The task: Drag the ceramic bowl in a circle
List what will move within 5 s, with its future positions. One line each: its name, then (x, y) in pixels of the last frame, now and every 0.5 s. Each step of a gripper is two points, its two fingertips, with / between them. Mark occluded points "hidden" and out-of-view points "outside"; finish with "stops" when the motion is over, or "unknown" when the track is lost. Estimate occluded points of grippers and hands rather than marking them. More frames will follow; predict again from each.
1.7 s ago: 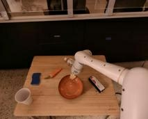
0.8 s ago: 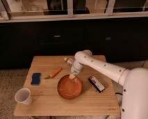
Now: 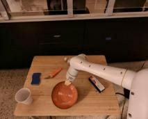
orange ceramic bowl: (65, 95) (65, 98) (65, 102) (66, 98) (68, 83) (65, 85) (61, 90) (62, 93) (69, 89) (69, 87) (62, 91)
robot's right gripper: (65, 85)/(65, 84) (59, 89)/(60, 88) (62, 95)/(62, 94) (69, 88)/(69, 88) (71, 75)/(71, 75) (63, 73)/(63, 72) (59, 82)/(59, 81) (64, 85)/(64, 84) (71, 82)/(71, 82) (73, 76)/(73, 75) (63, 77)/(64, 76)

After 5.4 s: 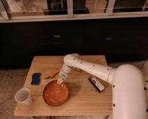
orange ceramic bowl: (56, 93) (63, 96) (73, 93) (77, 89) (66, 88) (60, 94) (61, 99) (76, 98) (84, 92) (80, 88) (69, 89)
robot's right gripper: (58, 85)/(58, 84) (64, 88)/(64, 87) (78, 88)/(78, 87) (80, 79)/(80, 78) (68, 78)/(69, 77) (58, 85)/(58, 83) (63, 89)/(63, 88) (78, 88)/(78, 87) (88, 82)/(88, 81) (83, 77)/(83, 76) (68, 74)/(68, 73)

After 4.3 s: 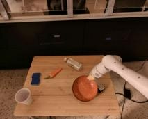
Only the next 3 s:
orange ceramic bowl: (85, 88) (73, 89) (61, 90) (58, 93) (68, 100) (74, 97) (77, 88)
robot's right gripper: (87, 79)/(87, 78) (74, 75)/(74, 74) (60, 75)/(61, 74) (57, 85)/(57, 84) (67, 92)/(67, 91) (80, 88)/(80, 87) (78, 79)/(79, 78)

